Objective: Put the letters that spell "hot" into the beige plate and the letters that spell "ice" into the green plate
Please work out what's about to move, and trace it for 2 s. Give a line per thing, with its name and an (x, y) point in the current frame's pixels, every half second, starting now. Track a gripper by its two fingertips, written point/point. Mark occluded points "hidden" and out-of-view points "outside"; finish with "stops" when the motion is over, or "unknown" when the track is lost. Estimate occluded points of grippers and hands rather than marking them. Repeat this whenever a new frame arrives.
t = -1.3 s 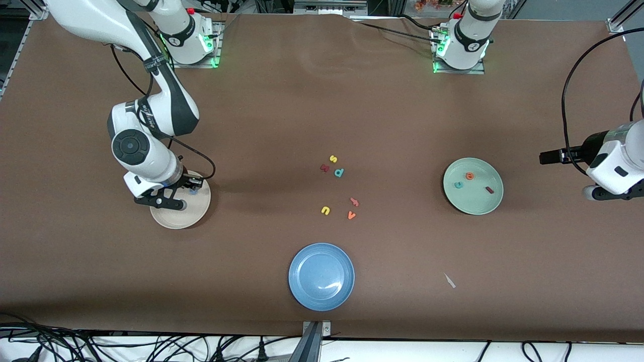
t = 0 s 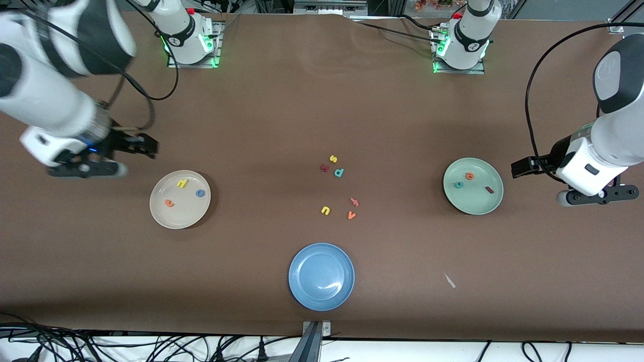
robot's left gripper: (514, 173)/(551, 170) (516, 165)/(553, 165) (521, 163)/(558, 168) (548, 166)/(586, 169) (589, 152)/(632, 151)
robot's right gripper: (113, 156)/(150, 155) (68, 145)/(108, 141) (68, 137)/(108, 132) (60, 129)/(101, 125) (52, 129)/(94, 125)

